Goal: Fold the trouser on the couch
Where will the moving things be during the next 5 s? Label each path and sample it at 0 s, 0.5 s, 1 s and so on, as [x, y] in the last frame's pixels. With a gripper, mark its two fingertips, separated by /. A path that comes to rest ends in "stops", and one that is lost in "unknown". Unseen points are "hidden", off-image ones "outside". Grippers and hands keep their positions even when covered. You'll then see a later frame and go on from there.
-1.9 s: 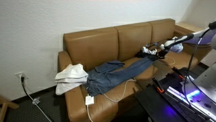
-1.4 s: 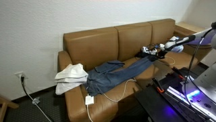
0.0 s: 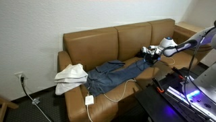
blue denim trousers: [114, 75] [113, 75] [112, 76] [111, 76] [111, 76] stops
gripper: [152, 61]/[153, 61] [137, 53]/[137, 53] [133, 51]/[133, 51] [129, 57]/[129, 57] [127, 62]/[127, 61] [127, 61]/[127, 60] [122, 65]/[122, 64] [119, 61]/[119, 61] [119, 63]/[119, 63] [115, 63]/[115, 63] [115, 61]/[114, 61]

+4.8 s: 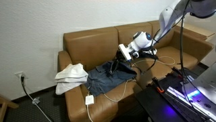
gripper: [115, 62]/[115, 61] [115, 62]/[114, 61] [114, 70]/[114, 70] [109, 57]/[109, 57] [108, 55]/[108, 55] [111, 51]/[110, 51] [110, 54]/[109, 54] [107, 70]/[107, 70] [102, 63]/[102, 63] [108, 61]/[107, 61] [103, 71]/[103, 70]

